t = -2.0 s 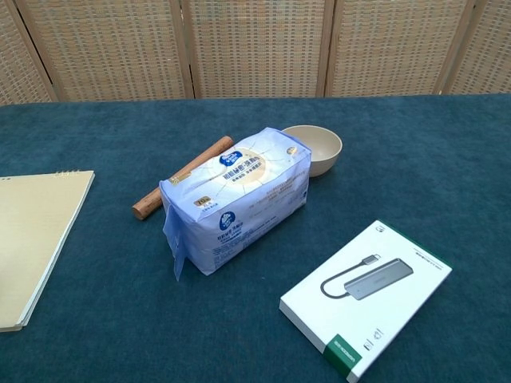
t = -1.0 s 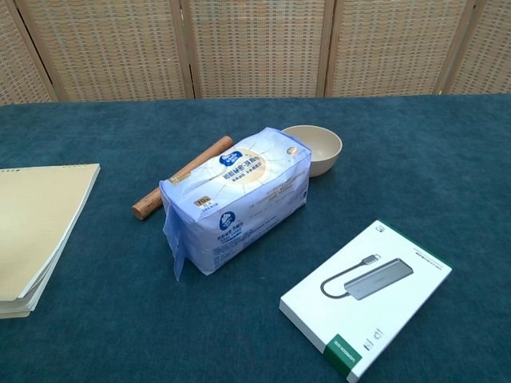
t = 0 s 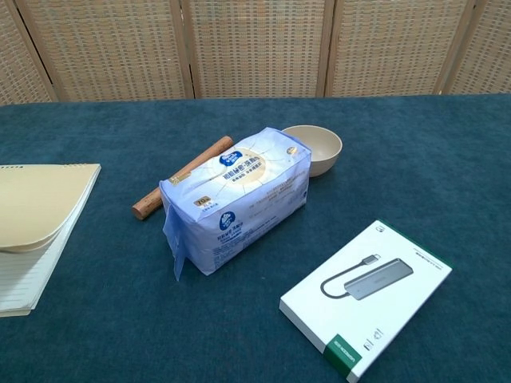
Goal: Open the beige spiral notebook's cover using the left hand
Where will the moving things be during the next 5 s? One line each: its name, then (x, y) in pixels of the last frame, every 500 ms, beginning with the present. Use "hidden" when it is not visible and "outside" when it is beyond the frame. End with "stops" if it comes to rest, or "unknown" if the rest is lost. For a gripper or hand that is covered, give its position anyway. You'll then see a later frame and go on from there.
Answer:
beige spiral notebook: (35, 230) (35, 230) (36, 236) (37, 247) (36, 251) (36, 244) (38, 222) (47, 185) (65, 179) (81, 207) (81, 207)

